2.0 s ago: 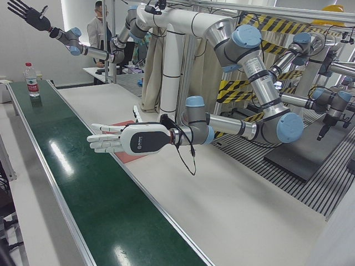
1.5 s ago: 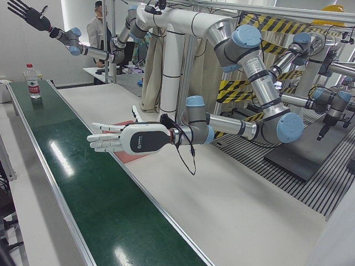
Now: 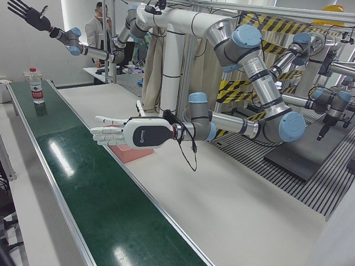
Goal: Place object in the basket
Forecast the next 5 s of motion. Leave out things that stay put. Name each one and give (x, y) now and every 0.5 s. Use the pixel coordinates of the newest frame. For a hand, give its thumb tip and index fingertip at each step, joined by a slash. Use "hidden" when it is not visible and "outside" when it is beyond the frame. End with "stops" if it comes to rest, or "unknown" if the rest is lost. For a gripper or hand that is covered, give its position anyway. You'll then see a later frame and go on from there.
clear water bottle with red cap and label: (37, 86) (37, 88) (39, 90) (40, 91) (41, 93) (43, 95) (44, 97) (45, 99) (46, 101) (48, 102) (49, 105)
right robot hand (white): (138, 101)/(96, 118) (138, 101)/(97, 118) (135, 106)/(94, 124) (131, 112)/(89, 133) (128, 117)/(85, 140) (126, 119)/(83, 142) (124, 121)/(81, 145) (122, 123)/(79, 145) (119, 120)/(74, 141) (116, 118)/(69, 136) (114, 120)/(68, 138)

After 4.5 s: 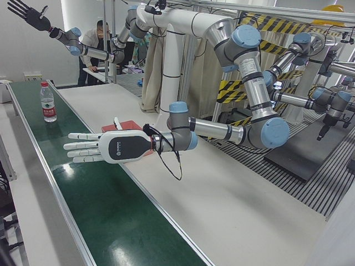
clear water bottle with red cap and label: (48, 103) (49, 105) (51, 107) (52, 110) (54, 112) (56, 114) (58, 117) (59, 119) (61, 122) (63, 125) (67, 127)
right robot hand (white): (116, 118)/(69, 136) (113, 120)/(68, 138) (111, 121)/(67, 140) (107, 122)/(63, 140) (103, 121)/(59, 140) (99, 120)/(55, 137) (97, 118)/(54, 134) (95, 116)/(53, 129) (92, 114)/(50, 126) (86, 112)/(44, 123) (82, 112)/(45, 120)

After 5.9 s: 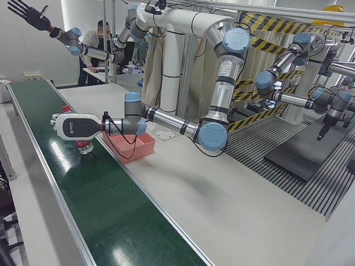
clear water bottle with red cap and label: (77, 131) (85, 116) (99, 108) (120, 105) (124, 114) (127, 124) (131, 133) (132, 134) (133, 135) (133, 137) (133, 140)
right robot hand (white): (75, 115)/(53, 116) (82, 100)/(62, 100) (96, 92)/(78, 91) (116, 91)/(100, 90) (123, 87)/(103, 90) (129, 84)/(105, 90) (135, 80)/(108, 90) (134, 79)/(107, 90) (133, 80)/(109, 89) (132, 80)/(111, 89) (130, 81)/(112, 88)

